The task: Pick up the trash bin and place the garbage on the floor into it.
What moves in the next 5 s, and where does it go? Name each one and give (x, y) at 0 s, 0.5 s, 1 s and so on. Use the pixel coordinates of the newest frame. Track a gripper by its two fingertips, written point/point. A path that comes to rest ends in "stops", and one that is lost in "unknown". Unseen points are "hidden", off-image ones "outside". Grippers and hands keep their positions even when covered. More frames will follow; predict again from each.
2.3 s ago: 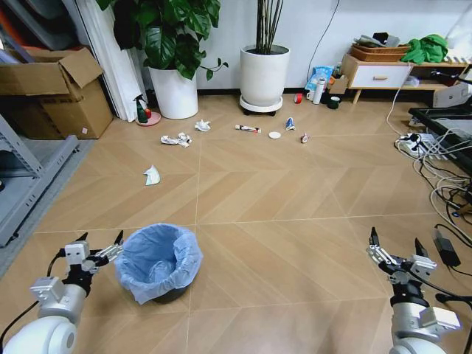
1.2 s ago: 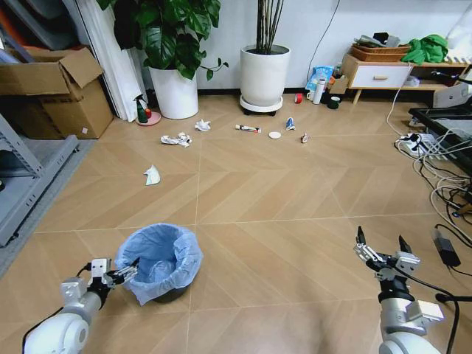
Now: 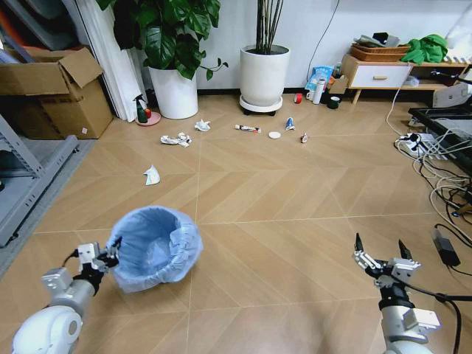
trash bin with blue liner: (156, 249) (152, 244) (150, 241) (149, 240) (149, 239) (149, 238) (150, 239) stops
light blue face mask: (152, 176) (151, 177) (153, 181) (159, 190) (164, 199) (167, 204) hidden hidden hidden (230, 304) (231, 309)
long crumpled paper: (176, 140) (176, 141) (178, 143) (183, 150) (188, 156) (196, 163) (207, 170) (221, 186) (235, 205) (247, 220) (248, 223)
small white paper ball: (202, 126) (202, 127) (204, 129) (210, 134) (216, 139) (223, 145) (235, 151) (249, 164) (264, 178) (276, 190) (277, 192)
robot's left gripper: (120, 240)/(120, 240) (105, 229)/(105, 229) (112, 232)/(112, 232) (110, 230)/(110, 230) (111, 229)/(111, 229) (111, 230)/(111, 229) (112, 230)/(112, 230) (112, 230)/(112, 230) (112, 231)/(112, 231) (112, 231)/(112, 231) (110, 236)/(110, 236)
robot's right gripper: (396, 240)/(360, 235) (380, 253)/(346, 250) (381, 252)/(348, 249) (381, 249)/(347, 246) (382, 247)/(348, 245) (384, 247)/(350, 244) (384, 246)/(350, 244) (383, 246)/(349, 244) (382, 245)/(348, 243) (377, 243)/(343, 242) (300, 273)/(276, 276)

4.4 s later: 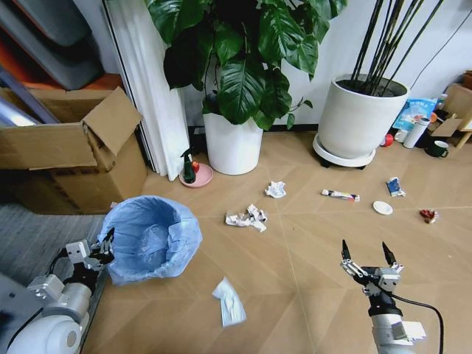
trash bin with blue liner: (150, 240) (150, 242) (149, 244) (148, 246) (146, 250) (134, 259) (127, 262) (122, 264) (119, 264) stops
light blue face mask: (230, 303) (231, 308) (231, 314) (232, 318) (232, 318) (232, 318) (232, 318) (232, 318) (232, 318) (230, 318) (228, 320)
robot's left gripper: (112, 231)/(112, 231) (112, 235)/(112, 234) (110, 237)/(110, 237) (111, 237)/(111, 237) (108, 241)/(108, 241) (96, 252)/(96, 252) (82, 258)/(82, 258) (78, 261)/(78, 260) (78, 260)/(78, 260) (78, 258)/(79, 258) (75, 258)/(75, 258)
robot's right gripper: (380, 243)/(346, 242) (319, 259)/(295, 259) (287, 293)/(265, 299) (305, 266)/(283, 272) (298, 282)/(280, 286) (263, 292)/(247, 295) (254, 309)/(236, 313) (250, 320)/(231, 323) (249, 319)/(229, 322) (242, 317)/(223, 320) (235, 322)/(225, 324)

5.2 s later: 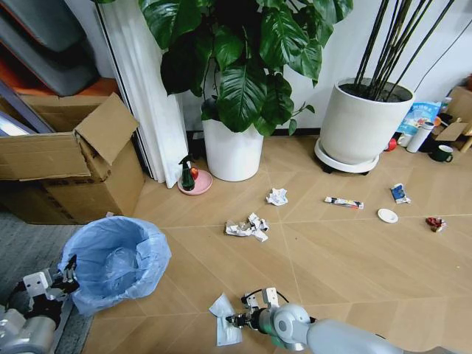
trash bin with blue liner: (115, 263) (120, 260) (134, 258) (147, 257) (156, 256) (154, 255) (153, 253) (152, 251) (157, 252) (170, 259) (171, 257)
light blue face mask: (226, 321) (225, 303) (237, 255) (220, 214) (178, 193) (148, 221) (142, 238) (172, 240) (187, 243) (187, 249) (174, 251)
robot's left gripper: (74, 259)/(74, 259) (75, 257)/(76, 257) (92, 250)/(92, 250) (118, 243)/(118, 243) (121, 243)/(122, 243) (118, 243)/(118, 243) (116, 242)/(116, 242) (114, 239)/(115, 239) (118, 238)/(118, 238) (134, 246)/(134, 246) (134, 245)/(134, 245)
robot's right gripper: (234, 324)/(228, 326) (232, 325)/(232, 325) (236, 264)/(236, 264) (254, 204)/(254, 204) (200, 185)/(200, 185) (139, 221)/(138, 221) (150, 218)/(144, 231) (188, 212)/(178, 235) (204, 205)/(194, 226) (165, 198)/(151, 220) (185, 173)/(169, 191)

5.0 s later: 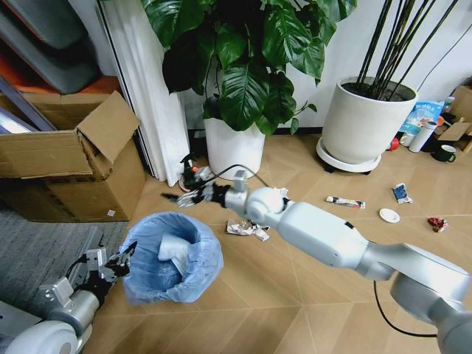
trash bin with blue liner: (171, 257) (165, 253) (163, 254) (162, 252) stops
light blue face mask: (174, 251) (170, 259) (169, 260) (167, 258) stops
robot's left gripper: (134, 245)/(134, 245) (128, 241)/(128, 241) (126, 242)/(126, 242) (125, 241)/(125, 241) stops
robot's right gripper: (185, 173)/(169, 191) (271, 206)/(252, 208) (272, 229)/(255, 222) (269, 229)/(253, 220) (269, 232)/(252, 225) (265, 232)/(249, 225) (263, 230)/(247, 224) (262, 230)/(248, 223) (259, 228)/(254, 225) (257, 229)/(257, 229) (261, 226)/(261, 226)

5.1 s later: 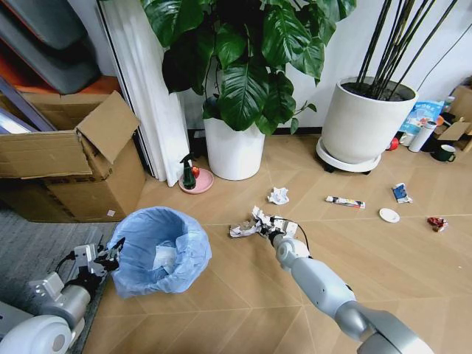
trash bin with blue liner: (159, 251) (159, 256) (162, 257) (165, 258) (168, 259) (164, 255) stops
long crumpled paper: (251, 224) (252, 211) (220, 208) (187, 205) (155, 202) (149, 219) (153, 238) (162, 260) stops
robot's left gripper: (123, 240)/(123, 240) (123, 245)/(124, 245) (129, 246)/(129, 246) (135, 246)/(136, 246) (137, 242)/(137, 242) (131, 239)/(131, 239) (129, 237)/(129, 237) (127, 236)/(127, 236) (123, 237)/(124, 237) (124, 239)/(124, 239) (128, 241)/(128, 241)
robot's right gripper: (262, 224)/(261, 224) (259, 207)/(258, 207) (257, 172)/(257, 172) (218, 148)/(218, 148) (171, 182)/(171, 182) (160, 203)/(159, 203) (164, 204)/(155, 218) (201, 185)/(185, 202) (299, 194)/(279, 197) (358, 226)/(334, 222) (358, 231)/(335, 225)

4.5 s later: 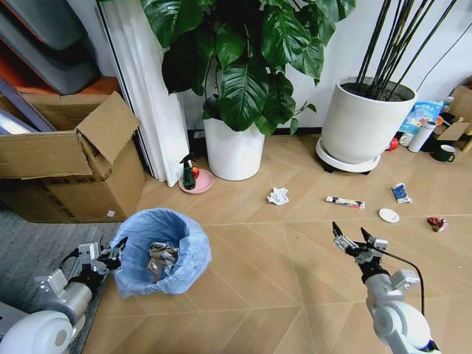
small white paper ball: (278, 196) (278, 199) (279, 202) (282, 213) (285, 227) (289, 241) (291, 248) (293, 252) (294, 255) (294, 255) (291, 254)
robot's right gripper: (358, 226)/(334, 222) (358, 231)/(335, 225) (357, 233)/(334, 227) (349, 252)/(326, 248) (342, 263)/(319, 261) (339, 262)/(316, 260) (326, 262)/(304, 263) (312, 262)/(292, 267) (304, 255)/(284, 259) (294, 254)/(284, 256) (289, 256)/(289, 256)

